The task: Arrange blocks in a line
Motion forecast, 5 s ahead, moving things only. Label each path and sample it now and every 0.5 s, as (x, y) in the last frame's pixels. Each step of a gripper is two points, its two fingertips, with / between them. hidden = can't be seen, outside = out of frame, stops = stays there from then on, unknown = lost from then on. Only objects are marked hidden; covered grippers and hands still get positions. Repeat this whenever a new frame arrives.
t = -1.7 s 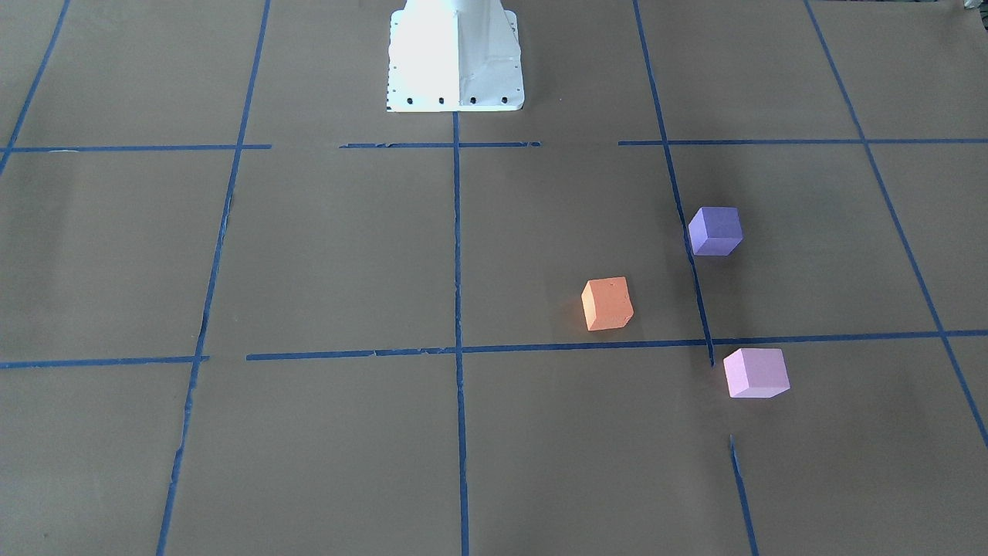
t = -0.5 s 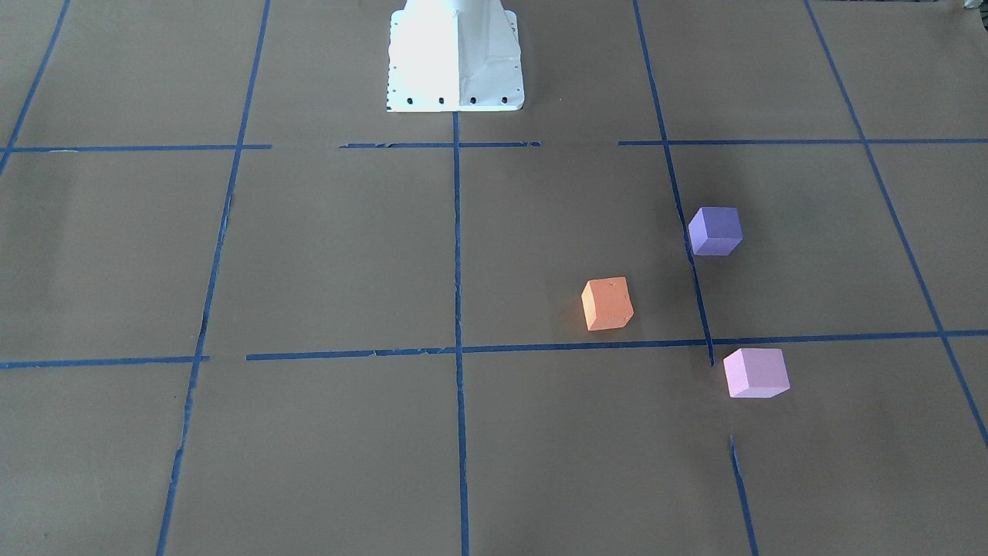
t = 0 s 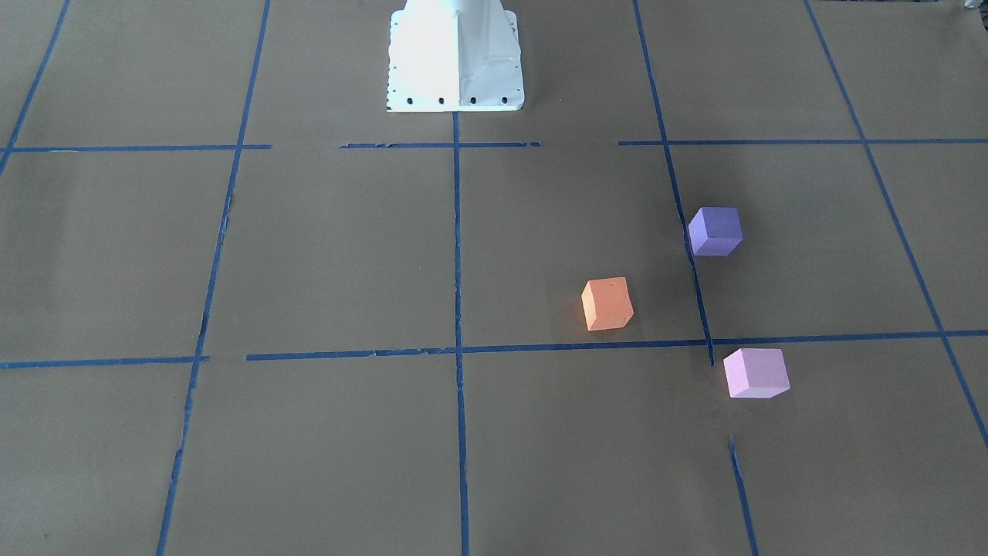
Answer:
orange block: (607, 304) (607, 304) (607, 304) (607, 304) (607, 304) (607, 304) (607, 304) (607, 304) (611, 303) (686, 288) (742, 280)
robot's left gripper: outside/(986, 254) (900, 286)/(844, 278) (739, 300)/(681, 290) (663, 300)/(605, 297) (639, 299)/(584, 303) (629, 299)/(575, 305) (622, 305)/(572, 311) (618, 311)/(576, 316) (618, 310)/(586, 313) (683, 296)/(650, 297) (754, 282)/(723, 281)

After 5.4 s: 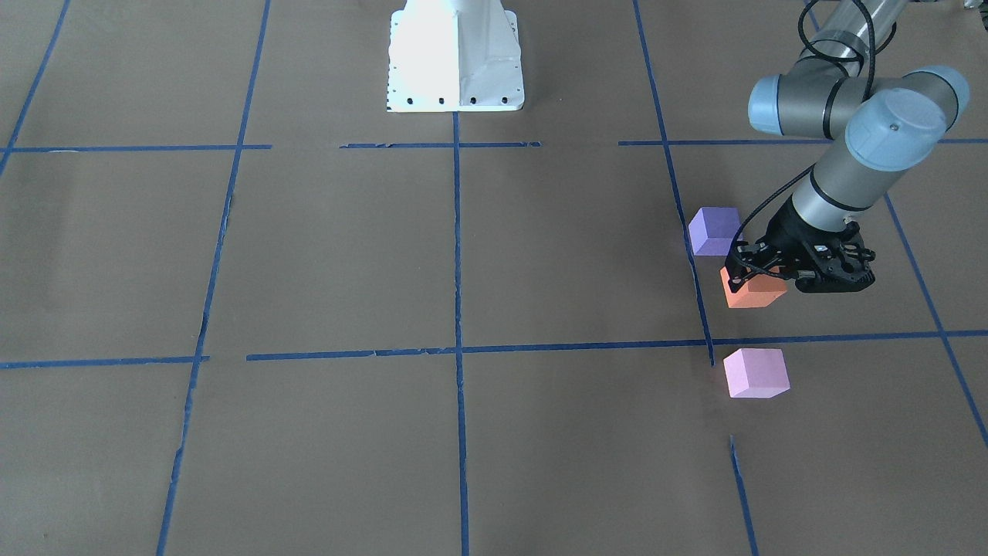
orange block: (753, 283) (745, 290) (737, 298) stops
robot's left gripper: (756, 291)/(726, 291) (757, 307)/(728, 308) (744, 311)/(717, 313) (730, 311)/(703, 313) (733, 309)/(706, 311) (736, 308)/(709, 310) (742, 307)/(707, 309) (750, 303)/(702, 305) (774, 283)/(725, 282) (846, 268)/(792, 270) (926, 270)/(864, 261)

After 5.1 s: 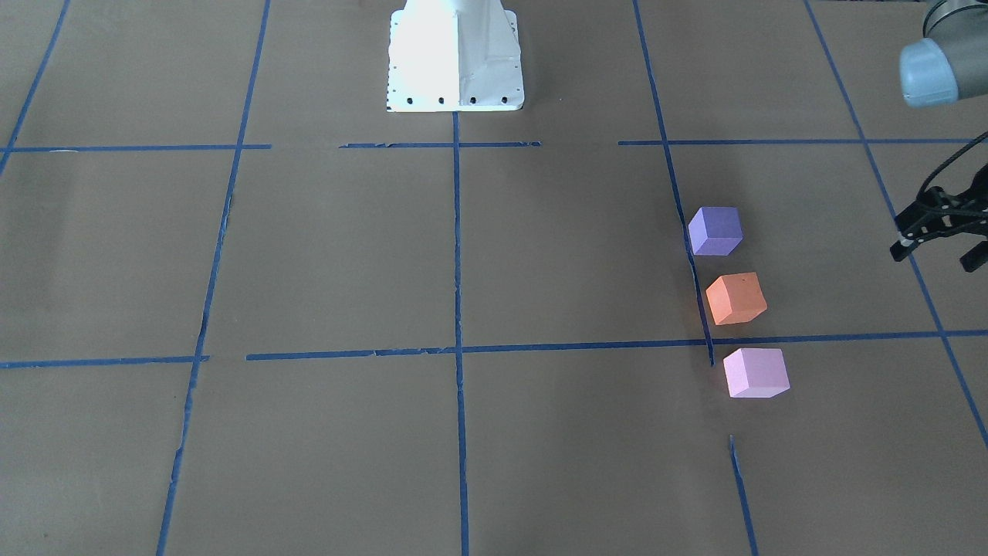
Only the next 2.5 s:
robot's left gripper: (952, 270)/(889, 259) outside outside outside outside outside

